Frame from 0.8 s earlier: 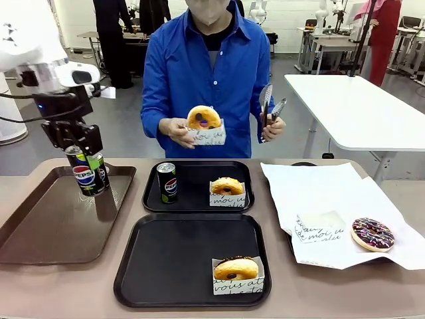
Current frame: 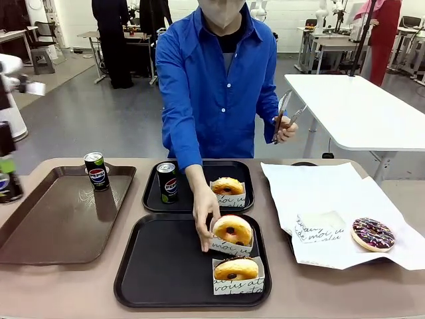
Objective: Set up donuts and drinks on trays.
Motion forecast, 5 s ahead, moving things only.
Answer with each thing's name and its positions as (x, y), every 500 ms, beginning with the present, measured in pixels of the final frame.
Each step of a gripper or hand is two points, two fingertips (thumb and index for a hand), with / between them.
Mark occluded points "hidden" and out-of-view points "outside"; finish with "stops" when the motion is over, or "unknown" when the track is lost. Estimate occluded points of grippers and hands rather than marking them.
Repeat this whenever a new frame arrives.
black Pepsi can: (5, 179) (8, 180) (10, 180) (46, 181) (113, 198) (119, 203) (127, 206) (136, 209) (151, 228) (163, 243) (165, 243)
chocolate donut with sprinkles: (373, 235) (373, 235) (373, 235) (373, 235) (373, 235) (373, 235) (373, 236) (374, 237) (371, 237) (362, 208) (328, 150)
metal tongs: (285, 116) (272, 116) (260, 115) (250, 114) (257, 120) (288, 134) (317, 163) (347, 192) (351, 202) (342, 188) (310, 147)
hand on the left: (217, 221)/(212, 237) outside outside outside outside outside outside outside outside outside (218, 137)/(222, 144)
hand on the right: (278, 119)/(285, 129) (266, 118)/(273, 129) (255, 117)/(260, 129) (245, 118)/(251, 129) (248, 120)/(256, 132) (281, 127)/(287, 137) (312, 154)/(312, 164) (343, 181)/(338, 191) (349, 192)/(340, 199) (339, 181)/(332, 187) (307, 145)/(302, 153)
robot's left gripper: (7, 172)/outside outside outside (52, 178)/(39, 171) (121, 197)/(107, 188) (127, 203)/(114, 194) (127, 203)/(114, 194) (140, 207)/(127, 197) (164, 238)/(150, 227) (171, 246)/(158, 234) (173, 247)/(158, 232)

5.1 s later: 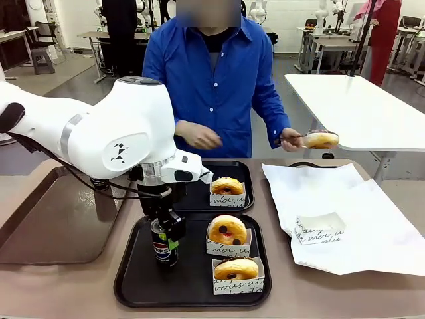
chocolate donut with sprinkles: (320, 140) (317, 124) (315, 123) (309, 122) (271, 117) (216, 123) (202, 134) (218, 153) (226, 167) stops
white paper box with lettering: (320, 229) (320, 229) (319, 223) (296, 188) (219, 143) (204, 142) (201, 144) (218, 162) (225, 174) stops
metal tongs: (303, 138) (299, 130) (298, 129) (294, 128) (272, 122) (243, 123) (235, 125) (267, 118) (275, 115) (267, 116) (259, 115)
hand on the left: (218, 137)/(222, 144) (297, 176)/(306, 192) (312, 208)/(324, 223) (283, 176)/(291, 189) (205, 134)/(210, 143) (190, 131)/(194, 142) (187, 132)/(191, 143) (205, 152)/(208, 161) (211, 163)/(211, 174) (174, 161)/(172, 171) outside
hand on the right: (300, 138)/(295, 146) (296, 126)/(292, 136) (295, 125)/(290, 135) (291, 126)/(288, 136) (269, 125)/(270, 135) (250, 121)/(247, 131) (244, 121)/(240, 132) (261, 121)/(262, 130) (265, 119)/(268, 129) (259, 122)/(261, 132) (252, 122)/(254, 132)
robot's left gripper: (174, 247)/(158, 231) (178, 241)/(159, 222) (173, 234)/(151, 212) (146, 225)/(119, 206) (133, 224)/(104, 206) (135, 225)/(107, 207) (116, 190)/(83, 186) (60, 132)/(41, 159) outside/(4, 159) outside outside

